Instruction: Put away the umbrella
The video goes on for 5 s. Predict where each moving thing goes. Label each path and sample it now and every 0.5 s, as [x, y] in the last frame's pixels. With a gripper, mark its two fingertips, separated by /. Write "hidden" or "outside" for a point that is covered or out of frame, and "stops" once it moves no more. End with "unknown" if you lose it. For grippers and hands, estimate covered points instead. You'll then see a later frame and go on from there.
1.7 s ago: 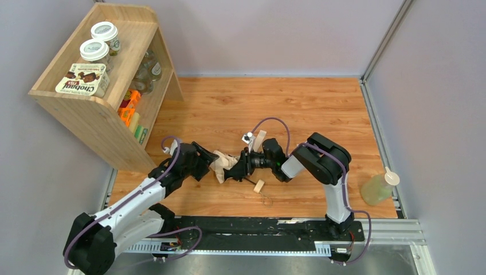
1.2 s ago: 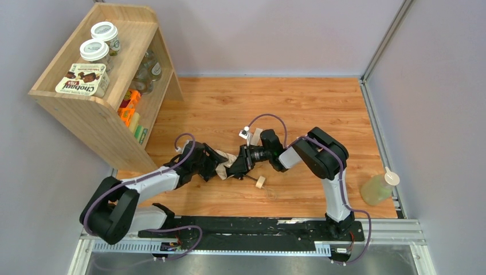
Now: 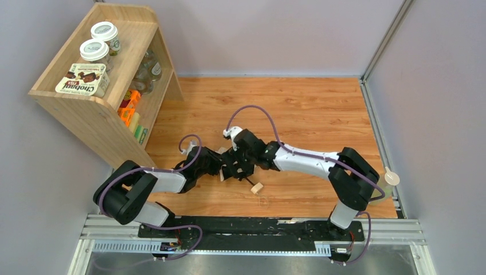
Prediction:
robot's left gripper: [227, 164]/[229, 160] [226, 166]/[228, 161] [217, 170]/[223, 161] [208, 167]/[216, 155] [219, 167]/[227, 156] [228, 161]/[231, 157] [230, 160]/[232, 156] [228, 162]/[231, 158] [227, 161]/[230, 157] [209, 169]/[219, 158] [216, 170]/[226, 158]
robot's right gripper: [230, 171]/[246, 158] [228, 171]/[239, 161] [226, 172]/[230, 167] [231, 169]/[233, 168] [232, 169]/[234, 168] [234, 167]/[236, 167] [229, 167]/[242, 163] [230, 177]/[245, 162] [235, 166]/[239, 162] [230, 167]/[234, 164] [229, 170]/[231, 169]

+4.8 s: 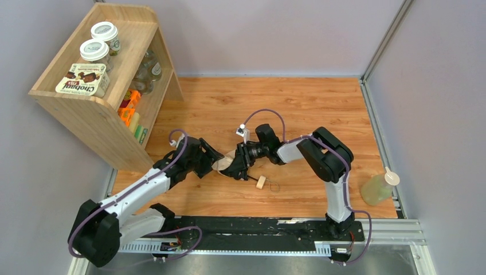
beige and black folding umbrella: [236, 166] [237, 166] [238, 166] [237, 166] [236, 167] [236, 173] [230, 177] [228, 150] [226, 115] [226, 110] [226, 109]
robot's left gripper: [213, 167]/[223, 156] [221, 171]/[230, 160] [229, 165]/[231, 160] [230, 165]/[233, 160] [227, 165]/[230, 160] [223, 175]/[231, 165] [221, 172]/[224, 167] [220, 140]/[222, 136] [216, 104]/[216, 101] [217, 98]/[216, 96] [217, 98]/[215, 96]
robot's right gripper: [229, 170]/[231, 169] [230, 170]/[232, 170] [232, 166]/[236, 167] [228, 177]/[241, 165] [233, 172]/[238, 167] [229, 178]/[232, 176] [227, 176]/[238, 173] [259, 124]/[276, 126] [267, 129]/[273, 144] [236, 140]/[236, 160] [229, 143]/[229, 147]

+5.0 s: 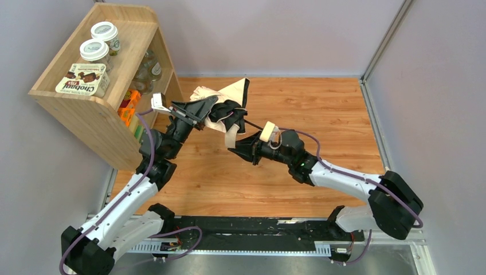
beige and black folding umbrella: [226, 109] [226, 147] [226, 160] [226, 175] [226, 184] [219, 183] [215, 188] [216, 187] [221, 181] [225, 174] [224, 149]
robot's left gripper: [217, 99]/[215, 96] [222, 141]/[222, 136] [219, 157]/[221, 150] [221, 170]/[224, 163] [219, 183]/[225, 177] [216, 183]/[223, 179] [211, 183]/[218, 179] [210, 180]/[217, 175] [213, 175]/[219, 170] [218, 169]/[224, 164] [215, 137]/[222, 139]
robot's right gripper: [229, 143]/[229, 146] [239, 120]/[239, 120] [236, 138]/[236, 138] [226, 170]/[226, 170] [224, 189]/[224, 189] [217, 191]/[217, 191] [213, 194]/[213, 194] [213, 204]/[213, 200] [211, 214]/[215, 197] [234, 173]/[247, 153] [262, 161]/[282, 156]

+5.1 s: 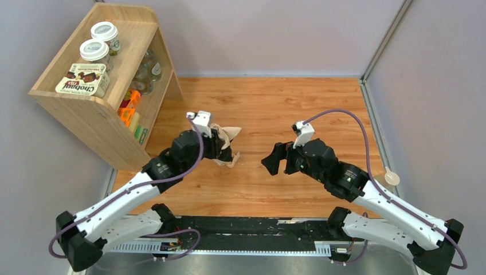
beige and black folding umbrella: [224, 144] [231, 153] [242, 152] [243, 142] [242, 124] [242, 118] [243, 120] [245, 138] [241, 161] [240, 176] [232, 186]
robot's left gripper: [217, 138]/[224, 140] [223, 148]/[230, 151] [239, 147]/[245, 148] [238, 134]/[241, 134] [236, 117]/[237, 115] [235, 112]/[235, 110] [235, 111]/[234, 110] [242, 136]/[241, 132] [238, 158]/[240, 152] [235, 176]/[238, 168] [225, 186]/[229, 179]
robot's right gripper: [263, 161]/[282, 155] [262, 165]/[281, 160] [256, 174]/[275, 168] [267, 156]/[276, 171] [261, 153]/[259, 174] [251, 153]/[250, 172] [248, 153]/[247, 162] [250, 114]/[250, 114] [242, 135]/[242, 135] [241, 162]/[241, 162] [230, 183]/[230, 183]

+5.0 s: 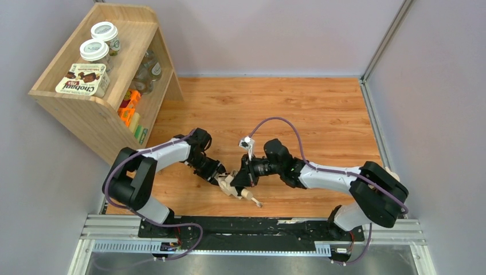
beige and black folding umbrella: [232, 186] [227, 186] [224, 187] [224, 187] [224, 186] [224, 187] [223, 188] [223, 187] [223, 185] [226, 177] [235, 162]
robot's left gripper: [225, 185]/[229, 179] [222, 184]/[227, 179] [218, 183]/[224, 178] [218, 183]/[224, 178] [218, 183]/[224, 178] [219, 184]/[225, 179] [218, 184]/[224, 179] [218, 184]/[224, 179] [218, 183]/[223, 179] [218, 172]/[224, 168] [221, 148]/[226, 145]
robot's right gripper: [230, 183]/[230, 183] [225, 189]/[225, 189] [222, 190]/[222, 190] [225, 188]/[225, 188] [230, 186]/[230, 186] [226, 189]/[226, 189] [225, 193]/[225, 192] [223, 199]/[225, 194] [224, 210]/[226, 204] [223, 196]/[230, 182] [263, 189]/[271, 186]

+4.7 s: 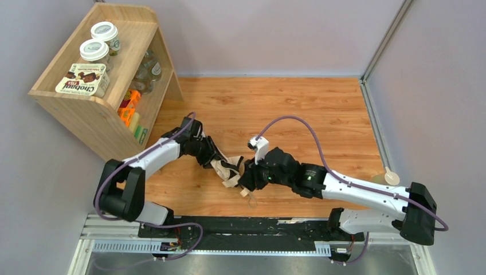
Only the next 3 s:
beige and black folding umbrella: [229, 172] [241, 152] [249, 155] [251, 165] [254, 169] stops
robot's left gripper: [221, 165]/[226, 161] [232, 137]/[239, 139] [240, 152]/[246, 154] [254, 163]/[258, 163] [245, 164]/[254, 162] [235, 149]/[245, 147] [203, 111]/[212, 122]
robot's right gripper: [238, 181]/[244, 176] [274, 176]/[283, 175] [275, 180]/[287, 179] [262, 171]/[278, 170] [255, 171]/[270, 169] [257, 168]/[273, 166] [317, 135]/[341, 133]

